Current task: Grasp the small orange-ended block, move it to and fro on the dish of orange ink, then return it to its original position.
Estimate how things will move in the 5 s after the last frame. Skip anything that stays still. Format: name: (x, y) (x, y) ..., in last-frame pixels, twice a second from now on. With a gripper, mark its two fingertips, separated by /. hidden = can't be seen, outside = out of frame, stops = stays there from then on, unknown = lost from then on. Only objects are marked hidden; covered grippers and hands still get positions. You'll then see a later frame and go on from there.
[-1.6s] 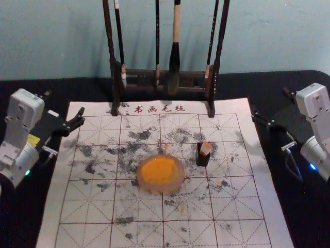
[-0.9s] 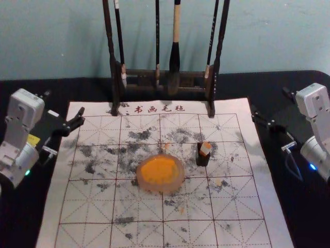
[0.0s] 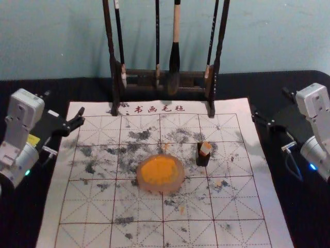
robot's right gripper: (253, 105)/(283, 89) (253, 105)/(283, 89) (254, 105)/(284, 88) (247, 128)/(276, 110) (220, 164)/(246, 142) (200, 157)/(224, 136) (192, 151)/(217, 130) (193, 151)/(217, 131) (195, 149)/(213, 133) (201, 144)/(208, 138) (204, 142)/(208, 139)

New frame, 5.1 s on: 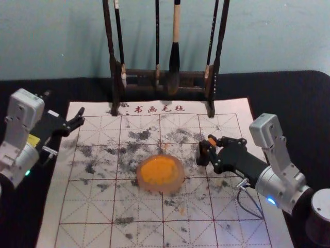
small orange-ended block: (208, 148) (197, 144) (186, 139) (177, 139) (171, 145) (165, 151) (167, 154) (171, 158) (168, 163) (162, 165) (157, 159)
robot's right gripper: (205, 139)/(209, 136) (214, 118)/(219, 116) (197, 116)/(201, 113) (169, 138)/(172, 134) (162, 147)/(164, 143) (157, 144)/(160, 141) (161, 143)/(164, 139) (167, 148)/(170, 144) (163, 155)/(166, 151) (155, 158)/(158, 154) (150, 152)/(153, 148)

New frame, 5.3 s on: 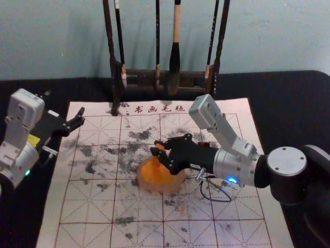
small orange-ended block: (157, 155) (166, 152) (170, 156) (169, 161) (163, 167) (156, 165) (155, 157) (161, 153) (168, 153) (170, 159) (166, 165)
robot's right gripper: (152, 147)/(155, 143) (161, 143)/(164, 139) (165, 147)/(168, 143) (164, 152)/(166, 148) (159, 157)/(162, 153) (149, 158)/(152, 154) (149, 147)/(152, 143) (157, 144)/(160, 140) (163, 144)/(166, 140) (165, 150)/(168, 146) (161, 157)/(163, 153)

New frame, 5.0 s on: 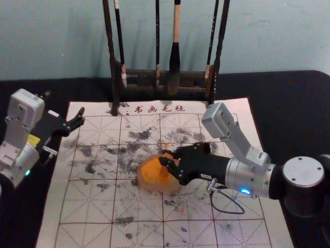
small orange-ended block: (166, 165) (157, 166) (155, 161) (159, 155) (164, 150) (174, 144) (195, 138) (211, 135) (210, 139) (209, 143) (209, 143)
robot's right gripper: (161, 157)/(163, 153) (151, 159)/(154, 155) (148, 152)/(151, 148) (155, 146)/(157, 142) (158, 143)/(161, 140) (168, 126)/(171, 123) (198, 114)/(202, 110) (210, 125)/(214, 122) (210, 133)/(214, 130) (207, 131)/(211, 129) (206, 129)/(210, 126)

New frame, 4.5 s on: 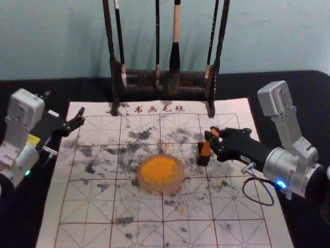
small orange-ended block: (209, 143) (209, 143) (209, 143) (208, 145) (207, 148) (206, 150) stops
robot's right gripper: (207, 131)/(211, 129) (206, 129)/(210, 126) (207, 129)/(211, 127) (206, 136)/(209, 133) (203, 141)/(207, 139) (202, 144)/(206, 141) (202, 144)/(206, 141) (198, 145)/(208, 139) (192, 149)/(214, 135) (202, 110)/(231, 95) (233, 122)/(265, 110)

